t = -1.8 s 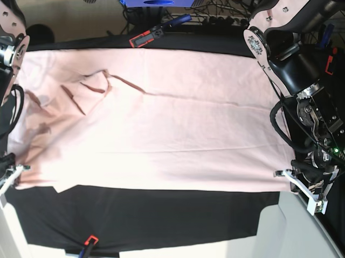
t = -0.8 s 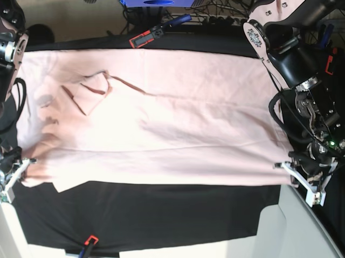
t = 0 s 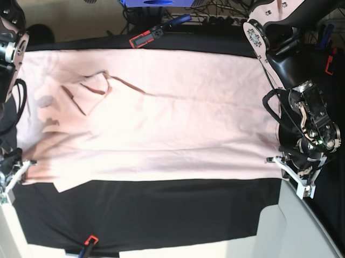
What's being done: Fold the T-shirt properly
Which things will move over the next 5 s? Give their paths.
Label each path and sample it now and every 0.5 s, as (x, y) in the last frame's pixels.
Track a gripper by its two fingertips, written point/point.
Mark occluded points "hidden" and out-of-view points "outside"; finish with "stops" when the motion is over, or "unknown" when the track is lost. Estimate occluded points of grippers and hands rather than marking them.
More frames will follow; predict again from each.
pink T-shirt: (149, 116) (147, 112) (145, 109) (143, 104) (141, 100) (141, 98) (141, 97) (141, 96) stops
robot's left gripper: (285, 172)/(284, 172) (281, 170)/(280, 170) (288, 163)/(287, 163) (285, 142)/(284, 142) (280, 126)/(279, 126) (281, 118)/(281, 118) (283, 115)/(283, 115) (285, 111)/(284, 111) (280, 110)/(279, 110) (280, 107)/(279, 107) (289, 106)/(277, 103)
robot's right gripper: (23, 178)/(23, 178) (23, 178)/(22, 178) (24, 166)/(24, 166) (28, 143)/(28, 143) (24, 133)/(23, 133) (23, 121)/(23, 121) (23, 115)/(23, 115) (24, 110)/(23, 110) (24, 108)/(23, 108) (24, 105)/(24, 106) (23, 97)/(10, 97)

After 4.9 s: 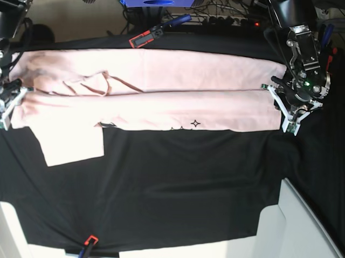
pink T-shirt: (140, 94) (140, 94) (140, 94) (140, 94) (140, 94) (140, 94) (141, 93) (143, 92) (146, 91) stops
robot's left gripper: (284, 106)/(278, 104) (302, 120)/(287, 116) (322, 129)/(307, 127) (342, 97)/(328, 96) (341, 91)/(327, 90) (341, 91)/(327, 90) (341, 92)/(327, 91) (341, 92)/(327, 91) (341, 92)/(327, 91) (337, 100)/(323, 97) (337, 100)/(323, 97)
robot's right gripper: (21, 100)/(16, 101) (4, 107)/outside (37, 153)/(18, 156) (57, 158)/(39, 160) (59, 147)/(42, 147) (50, 145)/(49, 145) (39, 146)/(39, 146) (33, 139)/(32, 139) (46, 94)/(46, 95) (48, 68)/(47, 68) (49, 64)/(48, 65)

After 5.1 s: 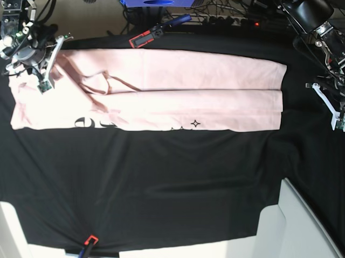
robot's left gripper: (336, 100)/(322, 97) (336, 100)/(321, 97) (335, 98)/(321, 96) (334, 98)/(320, 96) (335, 97)/(321, 95) (334, 97)/(320, 94) (324, 91)/(311, 93) (318, 92)/(301, 99) (285, 95)/(268, 100) (276, 98)/(262, 101) (264, 95)/(262, 95)
robot's right gripper: (49, 63)/(49, 63) (45, 71)/(27, 78) (50, 66)/(49, 67) (82, 61)/(82, 61) (55, 68)/(55, 68) (26, 59)/(26, 59) (15, 73)/(14, 73) (16, 69)/(16, 69) (28, 65)/(28, 65) stops

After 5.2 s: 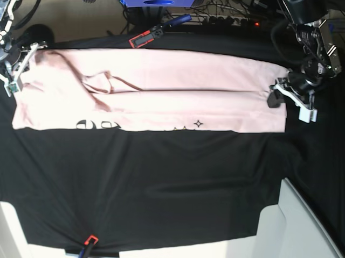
pink T-shirt: (148, 91) (147, 92) (126, 91) (121, 91) (117, 91) stops
robot's left gripper: (269, 101)/(268, 101) (262, 109)/(260, 109) (191, 104)/(189, 103) (170, 95)/(168, 94) (158, 97)/(156, 96) (140, 106)/(130, 99) (231, 130)/(230, 130) (305, 82)/(305, 82) (306, 75)/(306, 75) (306, 71)/(305, 71) (306, 72)/(305, 72)
robot's right gripper: (27, 66)/(27, 67) (27, 66)/(27, 66) (27, 66)/(27, 66) (27, 66)/(27, 66) (27, 66)/(27, 66) (27, 66)/(27, 66) (42, 79)/(41, 79) (106, 103)/(101, 110) (161, 84)/(151, 108) (165, 91)/(156, 113) (159, 101)/(158, 103)

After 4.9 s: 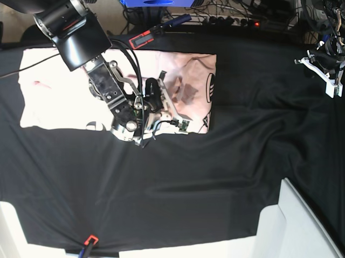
robot's right gripper: (162, 98)/(157, 109) (154, 100)/(153, 101) (135, 78)/(134, 79) (127, 62)/(109, 86) (120, 105)/(119, 106) (150, 97)/(150, 98) (141, 78)/(141, 78) (131, 64)/(131, 65) (125, 61)/(124, 62) (127, 65)/(127, 65) (128, 56)/(128, 56)

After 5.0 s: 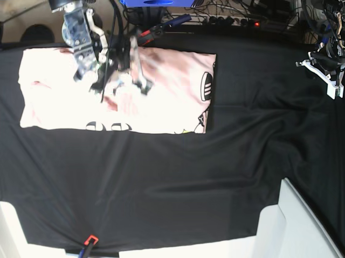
robot's right gripper: (128, 60)/(128, 60) (120, 111)/(102, 126) (138, 109)/(123, 121) (131, 108)/(116, 120) (125, 107)/(109, 117) (125, 108)/(110, 117) (125, 111)/(112, 119) (119, 119)/(118, 119) (116, 129)/(116, 129) (116, 121)/(116, 121) (99, 128)/(80, 142)

